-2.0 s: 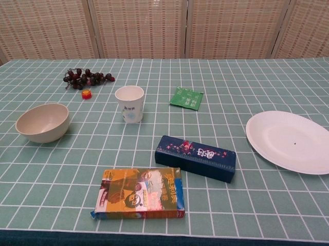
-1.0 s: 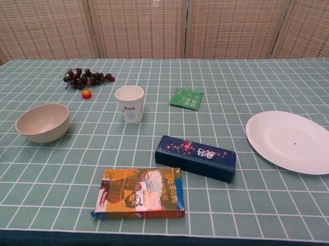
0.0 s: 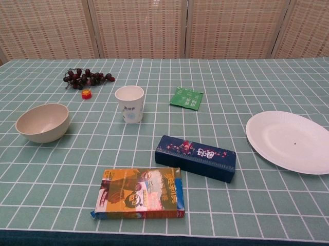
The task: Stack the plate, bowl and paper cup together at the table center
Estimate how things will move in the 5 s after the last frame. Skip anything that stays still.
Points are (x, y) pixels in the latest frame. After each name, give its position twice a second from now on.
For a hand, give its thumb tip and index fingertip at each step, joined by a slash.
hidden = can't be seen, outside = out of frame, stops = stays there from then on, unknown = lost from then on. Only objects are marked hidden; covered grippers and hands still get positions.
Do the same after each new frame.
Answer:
white paper plate: (295, 142) (295, 142) (295, 142) (292, 140) (277, 122) (258, 106) (236, 95) (196, 95) (194, 108) (198, 120) (197, 122)
green tea packet: (187, 98) (187, 98) (187, 98) (187, 98) (187, 98) (187, 98) (185, 98) (179, 96) stops
right robot hand: outside outside (328, 160)/(322, 144) (325, 154)/(314, 143) (315, 135)/(301, 123) (294, 110)/(286, 104) (268, 85)/(265, 81) (222, 81)/(220, 77) (223, 106)/(221, 101) (231, 135)/(204, 99) (269, 116)/(239, 60)

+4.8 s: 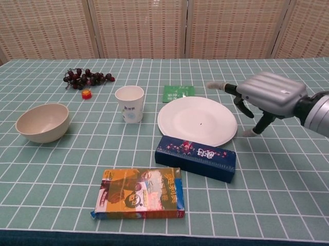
beige bowl: (43, 123) (43, 123) (43, 123) (43, 123) (43, 123) (43, 123) (43, 121) (45, 115) (79, 107) (126, 102) (166, 101)
left robot hand: outside outside outside (1, 133)/(24, 104) (14, 139)/(32, 115) (27, 141)/(36, 125) (33, 137)/(35, 126) (33, 133)/(34, 122) (63, 125)/(65, 114) (106, 121)/(109, 108) (146, 118)/(150, 107)
right robot hand: (243, 134)/(208, 86) (308, 88)/(285, 21) outside outside outside outside outside outside outside outside outside

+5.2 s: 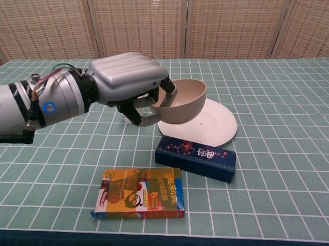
beige bowl: (178, 101) (187, 108) (195, 111) (193, 112) (191, 116) stops
left robot hand: (158, 118)/(163, 107) (172, 121)/(177, 110) (183, 122)/(188, 112) (188, 122)/(193, 112) (187, 124)/(201, 104) (163, 108)/(184, 77) (101, 84)/(119, 50) (28, 79)/(42, 44) outside outside (49, 96)/(74, 56)

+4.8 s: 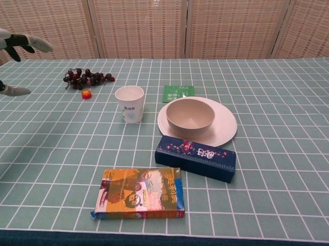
white paper cup: (131, 105) (131, 105) (131, 105) (131, 105) (131, 105) (134, 97) (165, 84) (180, 93) (186, 104) (190, 110) (191, 111)
left robot hand: (29, 92)/(51, 50) (80, 102)/(107, 65) (111, 107)/(137, 74) (123, 111)/(142, 89) (128, 110)/(144, 90) (131, 101)/(147, 80) (162, 90)/(177, 62) (178, 98)/(193, 71) (185, 110)/(199, 85) (186, 111)/(204, 83) (142, 87)/(159, 55)

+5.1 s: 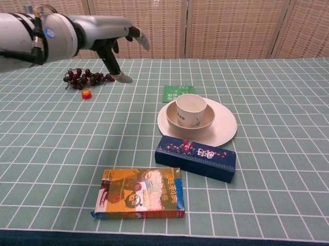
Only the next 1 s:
left robot hand: (131, 81)/(148, 49) (41, 79)/(56, 43) outside

